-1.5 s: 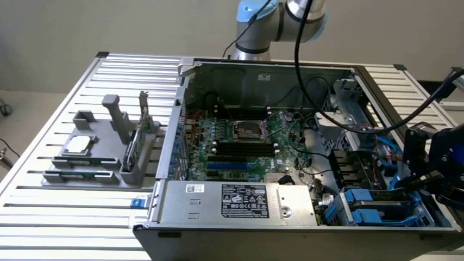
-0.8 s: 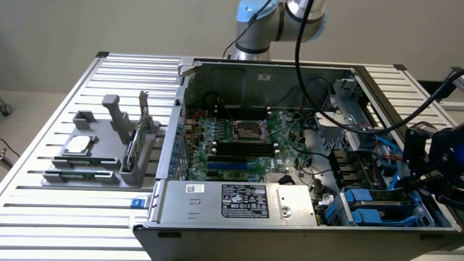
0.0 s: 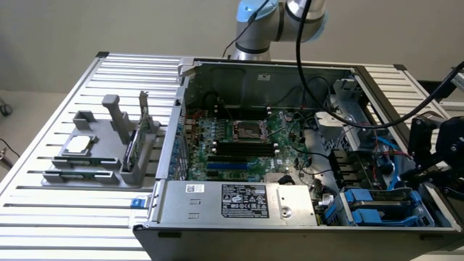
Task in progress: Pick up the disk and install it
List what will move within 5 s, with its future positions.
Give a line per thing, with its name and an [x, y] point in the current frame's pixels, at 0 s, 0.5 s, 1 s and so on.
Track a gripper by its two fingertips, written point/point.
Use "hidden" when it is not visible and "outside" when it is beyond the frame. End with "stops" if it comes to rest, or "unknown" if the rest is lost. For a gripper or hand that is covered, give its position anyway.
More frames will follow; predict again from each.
gripper: [405, 183]/[402, 179] [398, 183]/[395, 179] [393, 183]/[390, 179] [392, 184]/[389, 181] [393, 188]/[391, 184] [395, 191]/[392, 187] stops

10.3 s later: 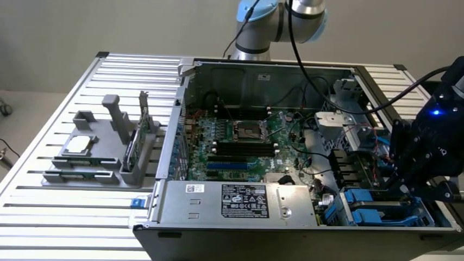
gripper: [390, 194]/[389, 191] [390, 195]/[388, 191] [390, 195]/[388, 191] [390, 195]/[389, 192] [390, 196]/[388, 192] [390, 196]/[388, 192] [392, 198]/[388, 189] [395, 195]/[390, 186] [390, 193]/[386, 185] [380, 193]/[376, 184] [375, 193]/[371, 184]

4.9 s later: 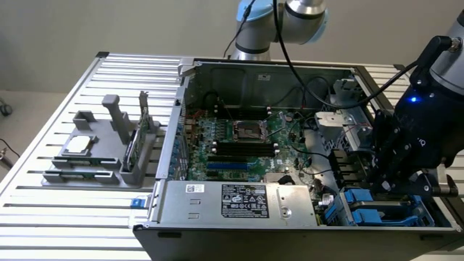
gripper: [375, 193]/[371, 184] [375, 193]/[371, 184] [375, 193]/[371, 184] [374, 192]/[371, 184] [373, 187]/[369, 178] [375, 178]/[371, 170] [378, 174]/[374, 166] [381, 173]/[377, 165] [385, 174]/[381, 166] stops

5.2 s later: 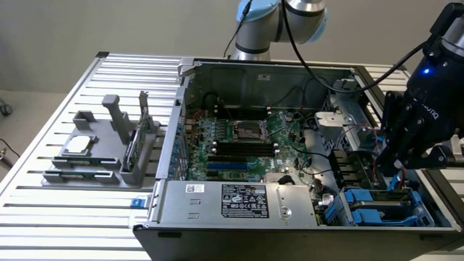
gripper: [386, 175]/[382, 167] [386, 176]/[381, 168] [385, 177]/[381, 169] [384, 175]/[382, 171] [384, 176]/[382, 172] [385, 178]/[383, 174] [386, 183]/[384, 179] [386, 187]/[384, 183] [385, 190]/[383, 187] stops

